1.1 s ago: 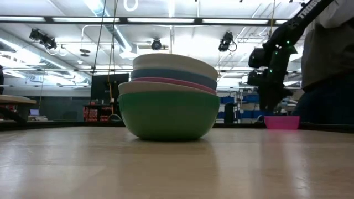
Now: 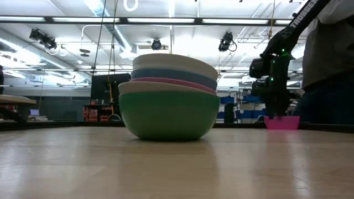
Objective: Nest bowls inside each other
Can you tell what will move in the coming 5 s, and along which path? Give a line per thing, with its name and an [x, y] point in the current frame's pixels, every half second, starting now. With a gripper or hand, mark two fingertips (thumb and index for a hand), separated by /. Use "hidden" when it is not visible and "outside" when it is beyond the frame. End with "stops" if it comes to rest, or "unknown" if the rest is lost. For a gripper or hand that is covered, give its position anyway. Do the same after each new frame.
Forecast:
small translucent pink bowl: [282, 123] [272, 120] [250, 95] [213, 59] [182, 55] [176, 48] [176, 50] hidden hidden hidden hidden
human hand: outside outside outside [327, 60]/[322, 70] [328, 65]/[326, 70] stops
robot's right gripper: [270, 119]/[278, 119] [271, 124]/[272, 124] [241, 92]/[241, 92] [210, 43]/[210, 43] [182, 50]/[182, 50] [170, 35]/[170, 38] outside/[159, 15] [165, 32]/[166, 37] [165, 55]/[166, 60] [174, 6]/[175, 9] outside

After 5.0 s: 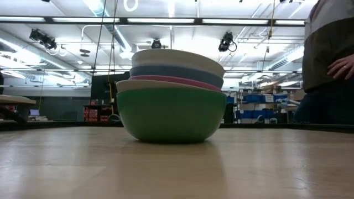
human hand: [328, 67]/[327, 74] [328, 67]/[327, 74] [328, 67]/[327, 75] [328, 67]/[327, 75] [328, 68]/[327, 75] [342, 71]/[341, 78] [345, 72]/[344, 79] stops
robot's left gripper: outside [71, 8]/[67, 0] [71, 8]/[66, 0] [71, 6]/outside [89, 30]/[82, 22] [92, 46]/[85, 39] [90, 56]/[81, 50] [95, 60]/[89, 56] stops
robot's right gripper: outside [266, 24]/[265, 28] [265, 49]/[265, 51] [266, 65]/[265, 68] [266, 71]/[264, 73] [266, 75]/[265, 78] [266, 84]/[266, 86] stops

